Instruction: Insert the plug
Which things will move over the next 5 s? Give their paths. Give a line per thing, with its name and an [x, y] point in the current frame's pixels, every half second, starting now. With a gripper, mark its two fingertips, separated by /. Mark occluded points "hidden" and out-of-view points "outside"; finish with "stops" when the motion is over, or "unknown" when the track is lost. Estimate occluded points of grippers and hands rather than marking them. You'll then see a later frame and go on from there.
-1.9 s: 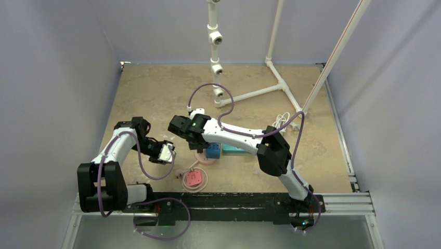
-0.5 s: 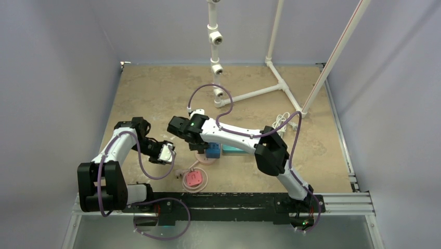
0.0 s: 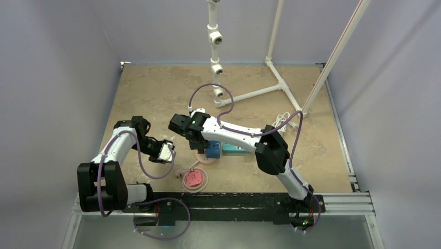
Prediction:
black plug with thin cable: [201, 150] [201, 149] [201, 149] [200, 146] [199, 144] [199, 141] [201, 138] hidden hidden hidden [176, 118]
blue cube adapter: [213, 150] [214, 150] [214, 149] [213, 149] [211, 148] [212, 150] [213, 151] [207, 149] [196, 147] [194, 145] [193, 144]
round pink power socket: [206, 155] [206, 154] [207, 154] [206, 152] [204, 150] [205, 153] [205, 155] [201, 155] [194, 156] stops
square coral adapter: [194, 179] [195, 180] [196, 180] [205, 181] [215, 182] [218, 184] [220, 186] [222, 186] [224, 185] [233, 184] [234, 184]
robot's left gripper: [175, 155]/[172, 163] [175, 155]/[172, 162] [175, 154]/[172, 162] [176, 147]/[174, 155] [179, 141]/[177, 151] [179, 142]/[177, 152] [186, 151]/[181, 161] [180, 170]/[174, 178] [185, 178]/[178, 184] [200, 169]/[193, 174] [191, 151]/[188, 160]
robot's right gripper: [200, 147]/[205, 146] [201, 147]/[205, 147] [200, 144]/[204, 144] [205, 146]/[210, 145] [198, 142]/[203, 140] [195, 147]/[199, 145] [206, 134]/[211, 133] [225, 139]/[230, 139] [203, 137]/[208, 136] [203, 129]/[207, 128] [186, 100]/[190, 98]

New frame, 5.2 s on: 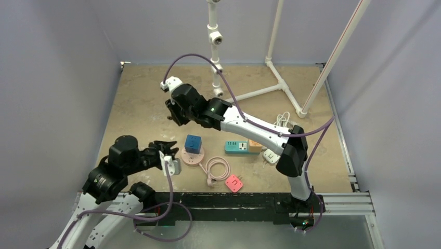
black plug with thin cable: [176, 118] [188, 141] [189, 148] [187, 146] [187, 147] [184, 154] [184, 156] [187, 154] stops
robot's left gripper: [178, 142]/[179, 148] [166, 137]/[170, 145] [171, 140]/[176, 152] [174, 117]/[186, 135] [144, 92]/[164, 103] [144, 99]/[163, 102] [150, 108]/[168, 111] [153, 111]/[170, 114] stops
robot's right gripper: [175, 116]/[179, 112] [187, 138]/[189, 134] [188, 147]/[189, 142] [189, 135]/[191, 130] [186, 151]/[187, 146] [177, 155]/[178, 150] [186, 160]/[187, 155] stops

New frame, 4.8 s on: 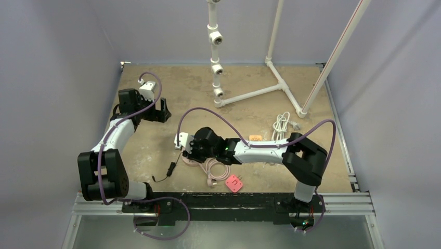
robot's right gripper: [188, 157]/[189, 152] [188, 158]/[189, 153] [188, 158]/[189, 153] [186, 158]/[187, 153] [190, 166]/[194, 154] [190, 160]/[194, 148] [187, 150]/[187, 150] stops

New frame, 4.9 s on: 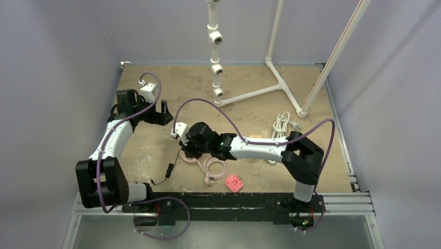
robot's left gripper: [156, 113]/[173, 117] [156, 113]/[173, 117] [156, 113]/[173, 117] [161, 114]/[176, 119] [177, 120]/[189, 128] [181, 128]/[189, 135] [184, 130]/[190, 135] [183, 128]/[189, 135] [173, 114]/[183, 126] [176, 136]/[180, 145] [190, 148]/[190, 149]
robot's right gripper: [186, 150]/[186, 150] [189, 153]/[189, 153] [185, 154]/[185, 154] [189, 149]/[189, 149] [189, 148]/[189, 148] [189, 149]/[189, 149] [186, 154]/[186, 154] [187, 153]/[187, 153] [198, 151]/[202, 145] [196, 134]/[202, 128] [194, 132]/[200, 126]

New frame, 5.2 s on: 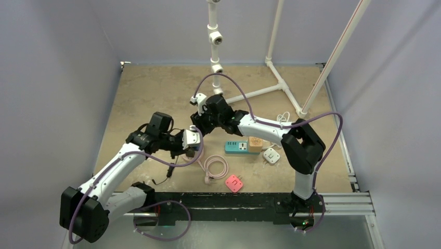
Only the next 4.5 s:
robot's left gripper: [192, 150]/[192, 151] [191, 150]/[191, 150] [191, 149]/[192, 149] [192, 150]/[192, 151] [191, 151]/[191, 152] [189, 152]/[189, 153] [190, 152]/[190, 153] [182, 143]/[181, 164] [206, 141]/[201, 164] [231, 168]/[217, 186]
robot's right gripper: [193, 131]/[199, 125] [191, 129]/[197, 123] [192, 132]/[197, 127] [193, 134]/[197, 130] [193, 135]/[196, 131] [194, 135]/[197, 131] [195, 135]/[198, 132] [200, 129]/[210, 120] [215, 129]/[230, 122] [241, 112]/[259, 111]

